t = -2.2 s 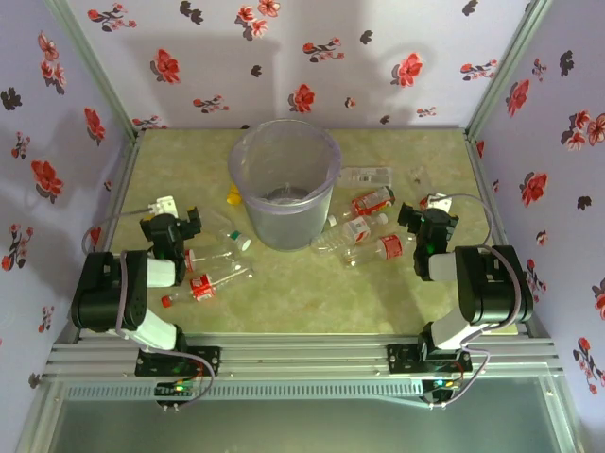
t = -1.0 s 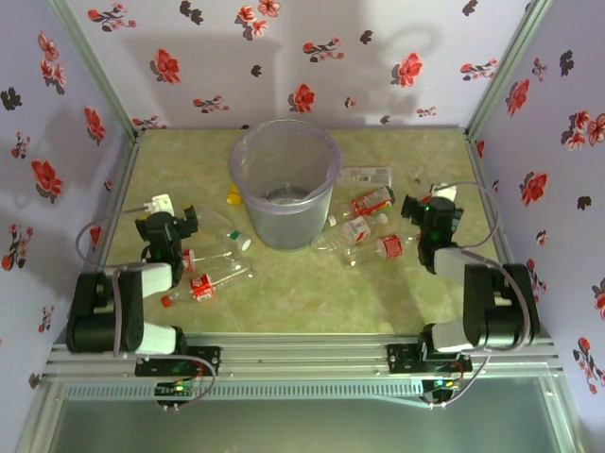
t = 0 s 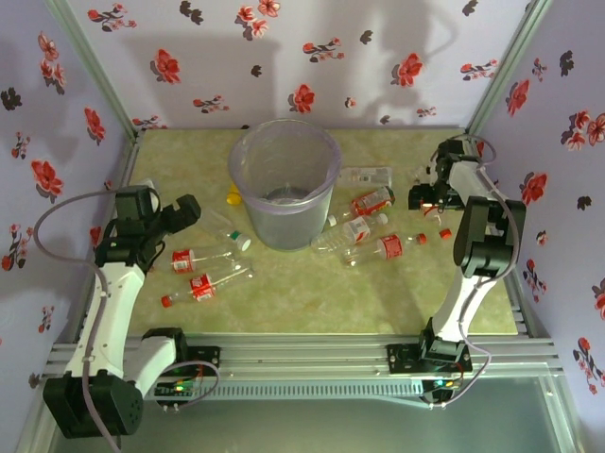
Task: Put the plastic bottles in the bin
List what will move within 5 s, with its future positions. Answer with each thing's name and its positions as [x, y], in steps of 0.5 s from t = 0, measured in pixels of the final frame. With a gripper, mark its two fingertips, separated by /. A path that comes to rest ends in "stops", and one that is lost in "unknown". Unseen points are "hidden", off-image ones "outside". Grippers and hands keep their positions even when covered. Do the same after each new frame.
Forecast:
red-capped cola bottle: [428, 199] [427, 198] [427, 182] [413, 160] [377, 163] [346, 164] [325, 123] [289, 105] [288, 140] [295, 178] [297, 190]
robot's left gripper: [159, 219]/[191, 204] [163, 219]/[194, 203] [158, 195]/[189, 179] [243, 138]/[270, 136] [338, 147]/[362, 149] [351, 135]/[361, 135] [326, 91]/[335, 90] [274, 70]/[286, 69] [299, 131]/[311, 134] [301, 156]/[313, 161] [302, 162]/[317, 168]
robot's right gripper: [416, 208]/[446, 209] [417, 213]/[440, 212] [426, 195]/[445, 196] [396, 171]/[415, 169] [345, 187]/[360, 179] [339, 189]/[354, 180] [368, 171]/[398, 164] [400, 189]/[433, 195] [410, 207]/[444, 217] [410, 229]/[435, 247] [410, 230]/[429, 250]

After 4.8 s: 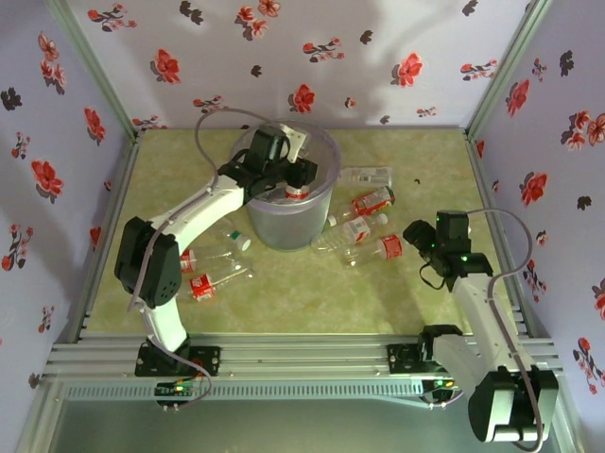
red-capped cola bottle: [297, 184] [298, 198] [290, 202] [285, 201] [285, 201] [285, 201] [285, 201] [285, 201] hidden hidden hidden
red-capped cola bottle: [381, 249] [381, 249] [381, 251] [382, 260] [387, 273] [387, 273] [387, 274] [394, 245] [393, 199] [383, 178] [381, 176]
robot's left gripper: [303, 164]/[315, 168] [298, 160]/[322, 168] [285, 136]/[315, 148] [273, 133]/[305, 147] [287, 142]/[317, 159] [304, 147]/[334, 165] [300, 152]/[330, 169] [305, 156]/[336, 171] [354, 175]/[378, 195] [369, 182]/[389, 197] [376, 181]/[388, 190]
robot's right gripper: [413, 232]/[433, 251] [406, 232]/[422, 253] [400, 232]/[415, 253] [399, 237]/[413, 253] [411, 222]/[418, 229] [402, 218]/[422, 232] [385, 251]/[407, 264] [389, 233]/[405, 242] [397, 165]/[413, 173] [387, 151]/[398, 158] [384, 148]/[399, 159]

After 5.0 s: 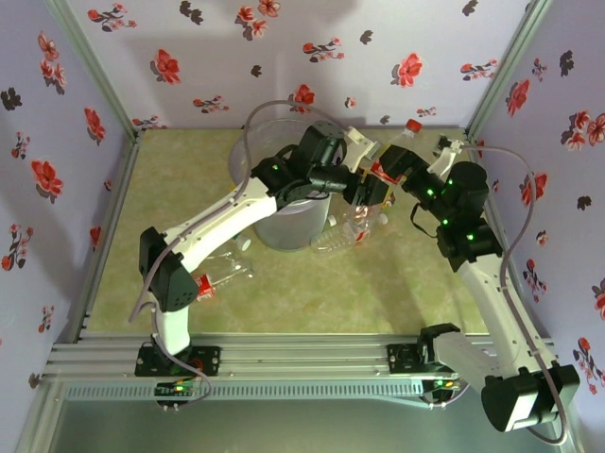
red-capped cola bottle: [381, 176] [341, 126] [297, 137] [293, 160] [293, 184] [296, 187] [296, 187] [296, 187] [296, 187] [296, 187] hidden
white-capped ribbed water bottle: [348, 233] [348, 233] [348, 233] [348, 233] [348, 233] [348, 233] [350, 237] [351, 241] [355, 241] [370, 225] [373, 218]
robot's left gripper: [376, 181]/[388, 190] [336, 131]/[348, 137] [284, 131]/[298, 136] [285, 165]/[300, 170] [280, 168]/[306, 176] [285, 165]/[306, 171] [286, 168]/[307, 174] [268, 146]/[295, 153] [265, 144]/[293, 153] [319, 158]/[344, 177] [358, 184]/[382, 209]
robot's right gripper: [384, 148]/[399, 159] [424, 142]/[449, 157] [407, 185]/[434, 200] [407, 200]/[435, 216] [386, 210]/[410, 228] [373, 214]/[391, 228] [359, 216]/[380, 231] [354, 221]/[374, 233] [366, 217]/[384, 226] [386, 193]/[402, 203] [387, 186]/[402, 196]

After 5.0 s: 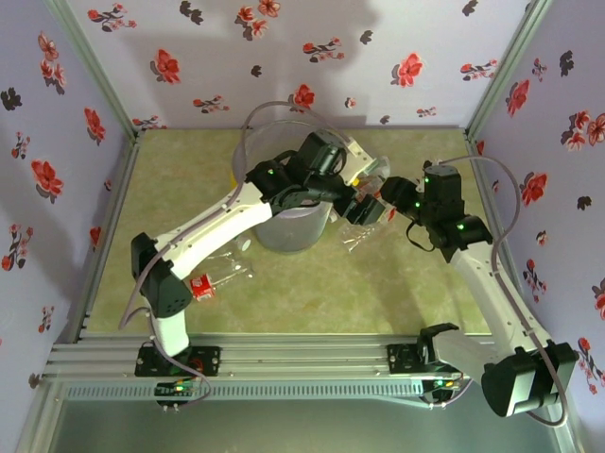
white-capped ribbed water bottle: [373, 218] [371, 201] [371, 195] [371, 191] [369, 180] [345, 157] [277, 138] [277, 157] [277, 176] [272, 188] [268, 200]
bottle with red and green label: [359, 197] [359, 197] [359, 197] [359, 197] [360, 197] [361, 197] [361, 197] [361, 197] [361, 197] [369, 192] [377, 187]
robot's left gripper: [358, 184]/[382, 209] [358, 183]/[382, 208] [365, 184]/[386, 209] [367, 181]/[386, 203] [369, 177]/[383, 193] [339, 147]/[355, 160] [270, 145]/[288, 151] [270, 161]/[287, 166] [265, 164]/[293, 172] [260, 153]/[293, 161] [209, 125]/[245, 126]
robot's right gripper: [387, 186]/[402, 196] [387, 171]/[401, 181] [387, 160]/[399, 170] [387, 158]/[400, 169] [386, 145]/[403, 162] [423, 147]/[446, 168] [397, 170]/[420, 188] [371, 179]/[392, 195] [356, 186]/[378, 202] [352, 195]/[374, 209] [359, 198]/[375, 207]

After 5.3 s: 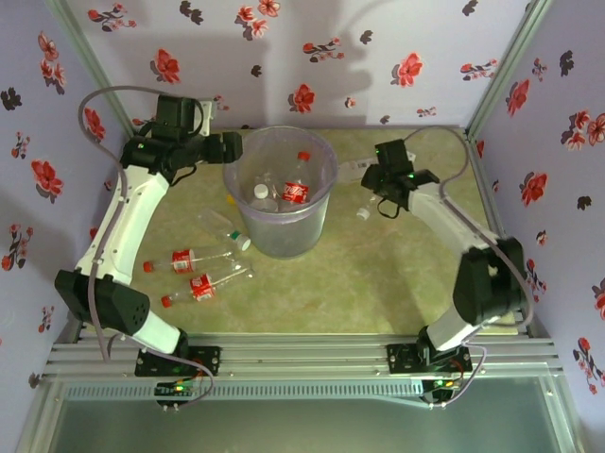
red-capped cola bottle: [295, 193] [295, 193] [295, 193] [295, 193] [298, 196] [302, 198] [301, 199] stops
bottle with red and green label: [382, 184] [367, 138] [327, 135] [281, 160] [277, 188] [275, 196] stops
clear bottle with white label: [358, 170] [358, 170] [358, 170] [358, 170] [358, 170] [358, 170] [358, 170] [358, 170] [358, 170] [357, 173] [355, 182]
robot's left gripper: [207, 146]/[236, 144] [220, 168]/[240, 166] [228, 165]/[240, 164] [231, 166]/[241, 164] stops
robot's right gripper: [372, 180]/[389, 188] [385, 132]/[405, 139] [283, 134]/[303, 131] [267, 166]/[285, 160] [267, 182]/[291, 172] [260, 180]/[276, 173] [257, 177]/[282, 168] [358, 126]/[384, 134] [371, 147]/[390, 158] [329, 143]/[347, 147] [322, 160]/[339, 161]

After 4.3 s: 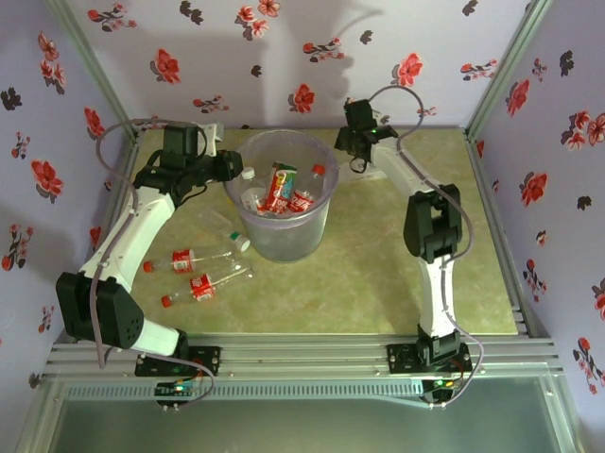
translucent purple bin: [282, 194] [282, 195] [282, 196] [282, 196] [282, 196] [282, 196] [282, 196] [282, 196] [285, 196] [299, 196] [304, 197]
red-capped cola bottle: [301, 201] [301, 203] [301, 204] [301, 204] [301, 204] [301, 204] [301, 204] [301, 204] [304, 204] [317, 206] [321, 208]
white-capped ribbed water bottle: [256, 203] [257, 203] [257, 203] [257, 203] [257, 203] [257, 203] [257, 203] [257, 203] [260, 202] [275, 200] [280, 201]
bottle with red and green label: [277, 198] [278, 199] [278, 199] [278, 199] [278, 199] [278, 199] [278, 199] [278, 199] [281, 199] [294, 198] [300, 199]
clear bottle with white label: [358, 170] [356, 178] [357, 187] [376, 197] [382, 200] [381, 200] [383, 195] [387, 188] [390, 176] [381, 144] [328, 134]
robot's left gripper: [233, 162]/[240, 161] [233, 162]/[240, 161] [233, 161]/[240, 160] [233, 161]/[240, 160] [233, 161]/[240, 160] [232, 161]/[240, 160] [232, 161]/[240, 160] [233, 161]/[240, 160] [237, 161]/[244, 159] [259, 158]/[266, 157] [263, 159]/[270, 158]
robot's right gripper: [345, 142]/[364, 149] [323, 153]/[340, 156] [328, 174]/[345, 174] [352, 151]/[379, 154] [380, 185]/[408, 198] [370, 189]/[394, 205] [371, 195]/[390, 207] [372, 199]/[389, 208] [380, 175]/[400, 182] [363, 140]/[386, 141] [297, 145]/[318, 142]

